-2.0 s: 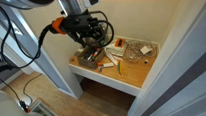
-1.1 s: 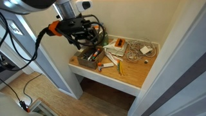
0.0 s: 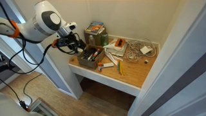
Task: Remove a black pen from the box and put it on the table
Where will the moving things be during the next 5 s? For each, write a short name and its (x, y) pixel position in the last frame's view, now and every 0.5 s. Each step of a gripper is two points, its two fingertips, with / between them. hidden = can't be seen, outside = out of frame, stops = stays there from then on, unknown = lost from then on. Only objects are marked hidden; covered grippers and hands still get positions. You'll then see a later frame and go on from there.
gripper: (86, 52)/(78, 53) (89, 50)/(81, 51) (90, 49)/(83, 50) (93, 51)/(86, 51) (95, 51)/(91, 51) (98, 53)/(94, 53) (98, 55)/(96, 55) (99, 56)/(96, 55) stops

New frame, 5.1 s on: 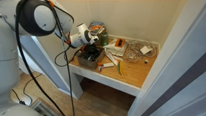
black pen: (91, 56) (92, 57) (93, 57) (93, 56) (95, 53) (97, 49) (105, 52) (114, 57) (121, 62) (124, 66) (127, 70)
gripper: (99, 57)/(97, 57) (100, 56)/(98, 56) (100, 56)/(98, 56) (100, 56)/(99, 56) (99, 52)/(98, 52) (99, 43)/(98, 43) (108, 41)/(107, 41) (119, 48)/(118, 48) (124, 57)/(123, 57) (129, 61)/(128, 61) (130, 64)/(128, 65)

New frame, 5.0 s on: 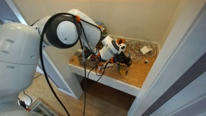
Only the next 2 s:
gripper: (130, 64)/(128, 65) (129, 63)/(124, 64) (123, 57)/(116, 58) (113, 53)/(106, 53) (108, 50)/(100, 50)

